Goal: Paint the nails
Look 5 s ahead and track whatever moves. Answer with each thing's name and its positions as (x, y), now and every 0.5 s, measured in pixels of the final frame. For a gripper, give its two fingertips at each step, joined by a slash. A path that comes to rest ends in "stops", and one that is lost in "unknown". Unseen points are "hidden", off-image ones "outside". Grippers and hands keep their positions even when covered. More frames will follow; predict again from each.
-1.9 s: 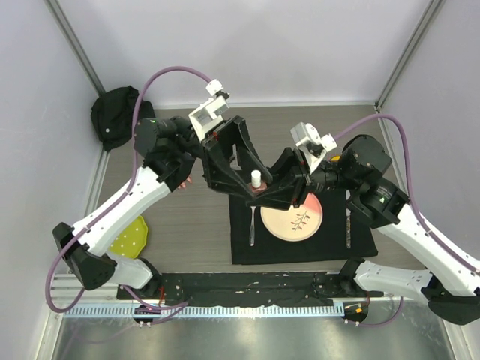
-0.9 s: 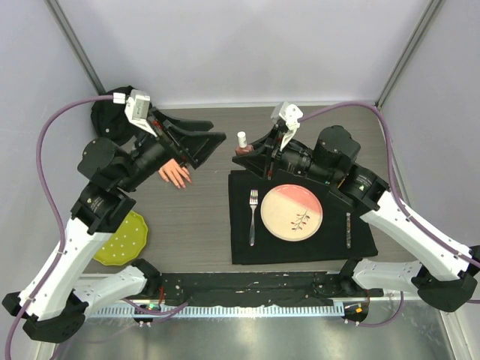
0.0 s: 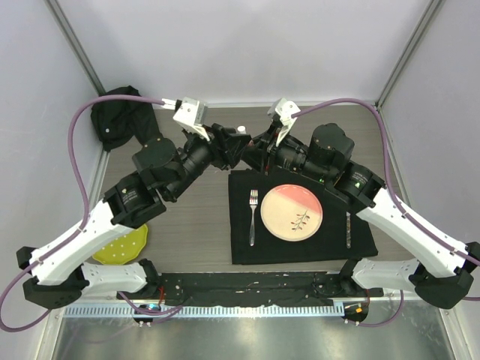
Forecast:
nail polish bottle with white cap: (245, 141) (248, 153) (253, 178) (251, 182) (245, 159) (245, 144) (247, 144) (252, 158) (245, 184) (239, 160) (242, 139)
robot's left gripper: (236, 130)/(250, 135) (252, 135)/(254, 136) (271, 195)/(269, 200) (260, 174)/(252, 207) (226, 137)/(242, 157) (228, 128)/(242, 137) (247, 132)/(253, 135) (271, 160)/(270, 163) (263, 175)/(248, 195) (237, 140)/(244, 169) (217, 121)/(236, 129)
robot's right gripper: (235, 151)/(240, 145) (236, 155)/(240, 149) (246, 212)/(242, 203) (238, 197)/(236, 189) (235, 167)/(237, 160) (235, 155)/(239, 148) (235, 154)/(239, 148) (238, 178)/(237, 170) (236, 201)/(233, 193) (228, 175)/(229, 168) (233, 150)/(237, 145)

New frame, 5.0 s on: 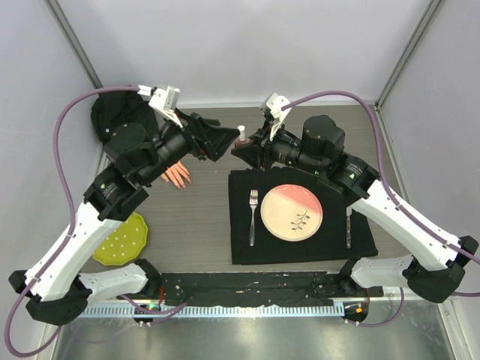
nail polish bottle with white cap: (242, 139) (244, 138) (245, 147) (245, 188) (244, 168) (246, 149) (247, 141) (251, 163) (251, 184) (247, 174) (247, 155)
robot's left gripper: (219, 122)/(238, 129) (237, 124)/(251, 130) (259, 137)/(261, 140) (260, 189)/(256, 193) (244, 148)/(241, 182) (225, 130)/(237, 141) (241, 127)/(254, 136) (264, 137)/(265, 139) (268, 197)/(265, 200) (245, 157)/(239, 192) (208, 123)/(221, 132)
robot's right gripper: (234, 150)/(238, 144) (233, 149)/(237, 143) (234, 158)/(238, 152) (237, 210)/(234, 202) (232, 180)/(233, 172) (237, 152)/(240, 146) (235, 153)/(239, 147) (239, 156)/(243, 150) (245, 218)/(240, 209) (234, 191)/(233, 182) (235, 161)/(238, 154)

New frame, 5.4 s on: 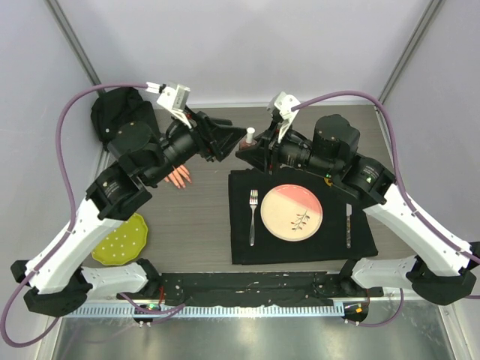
nail polish bottle with white cap: (248, 140) (252, 137) (251, 138) (250, 160) (248, 191) (246, 176) (243, 169) (240, 170) (238, 169) hidden hidden
robot's left gripper: (231, 122)/(245, 128) (237, 120)/(253, 129) (249, 127)/(259, 134) (259, 133)/(262, 137) (262, 197)/(259, 202) (241, 158)/(240, 191) (229, 135)/(241, 153) (238, 156)/(243, 164) (240, 163)/(241, 165) (231, 153)/(232, 155) (182, 181)/(184, 181)
robot's right gripper: (237, 152)/(242, 146) (240, 149)/(245, 143) (239, 150)/(244, 144) (237, 156)/(241, 150) (241, 218)/(236, 210) (235, 193)/(234, 184) (236, 181)/(238, 173) (234, 181)/(236, 173) (233, 181)/(235, 174) (239, 174)/(256, 150) (259, 176)/(281, 158)

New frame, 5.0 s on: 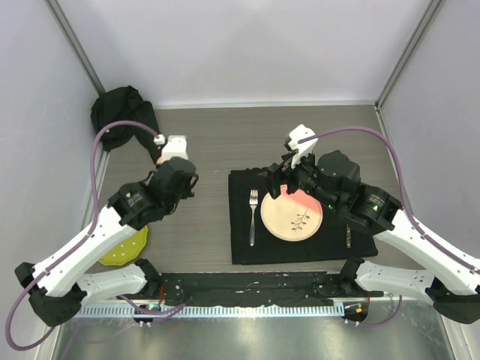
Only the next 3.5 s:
robot's left gripper: (184, 179)/(186, 179) (188, 199)/(190, 198) (204, 205)/(206, 203) (205, 208)/(207, 207) (205, 211)/(207, 210) (203, 212)/(208, 209) (198, 206)/(219, 193) (192, 157)/(222, 155)
robot's right gripper: (260, 174)/(282, 157) (254, 181)/(275, 165) (254, 182)/(276, 166) (265, 175)/(289, 160) (267, 176)/(291, 162) (268, 175)/(291, 161) (272, 172)/(296, 160) (312, 148)/(347, 146)

